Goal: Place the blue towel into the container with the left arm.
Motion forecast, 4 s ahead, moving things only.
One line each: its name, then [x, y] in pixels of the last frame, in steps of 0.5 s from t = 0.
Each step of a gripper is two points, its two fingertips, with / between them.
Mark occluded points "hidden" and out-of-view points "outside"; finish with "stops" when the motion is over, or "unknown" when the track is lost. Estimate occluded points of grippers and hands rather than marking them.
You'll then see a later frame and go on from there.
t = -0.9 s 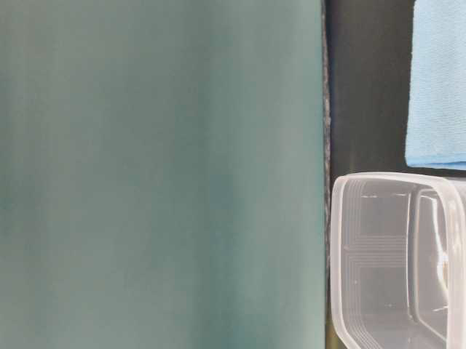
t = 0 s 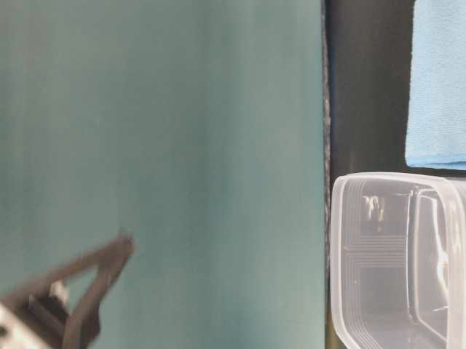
blue towel: [439, 84] [439, 84] [439, 84] [404, 88] [316, 96] [240, 151] [284, 265] [329, 275] [397, 269]
black robot gripper: [131, 241]/[125, 236] [290, 140]/[286, 133] [390, 77]/[386, 70] outside outside [211, 156]/[208, 150] [256, 270]/[250, 264] [290, 280]/[280, 271] [311, 280]/[288, 262]

